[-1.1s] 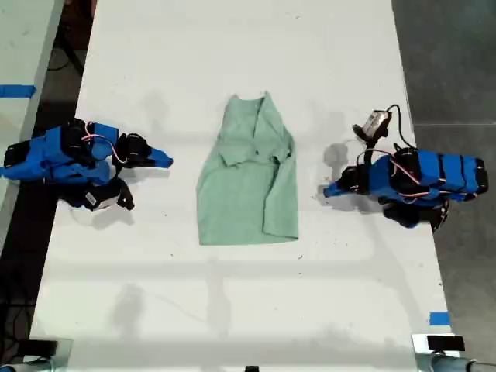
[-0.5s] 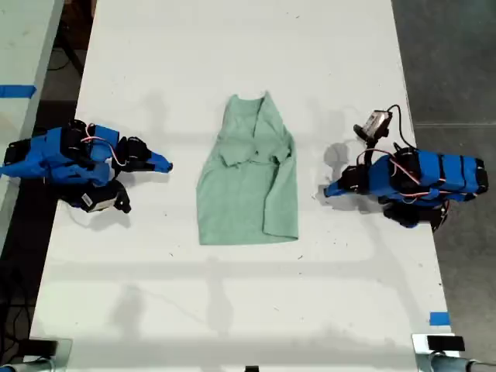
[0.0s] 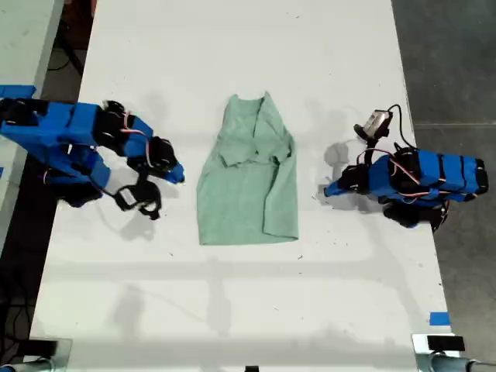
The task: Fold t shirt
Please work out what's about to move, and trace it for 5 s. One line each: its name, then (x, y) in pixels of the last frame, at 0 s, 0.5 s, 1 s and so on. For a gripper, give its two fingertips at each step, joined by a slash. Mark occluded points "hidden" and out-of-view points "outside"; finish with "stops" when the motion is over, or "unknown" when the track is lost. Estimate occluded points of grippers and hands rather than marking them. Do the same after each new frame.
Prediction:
light green t-shirt: (249, 177) (249, 177) (248, 177) (247, 176) (245, 175) (245, 175) (245, 175) (244, 174) (239, 170) stops
robot's left gripper: (180, 181)/(180, 181) (196, 200)/(208, 199) (198, 201)/(198, 200) (198, 178)/(199, 178) (234, 183)/(235, 183) (244, 191)/(259, 193) (244, 193)/(257, 194) (245, 187)/(256, 185) (234, 174)/(245, 171) (179, 155)/(179, 155) (167, 175)/(167, 175)

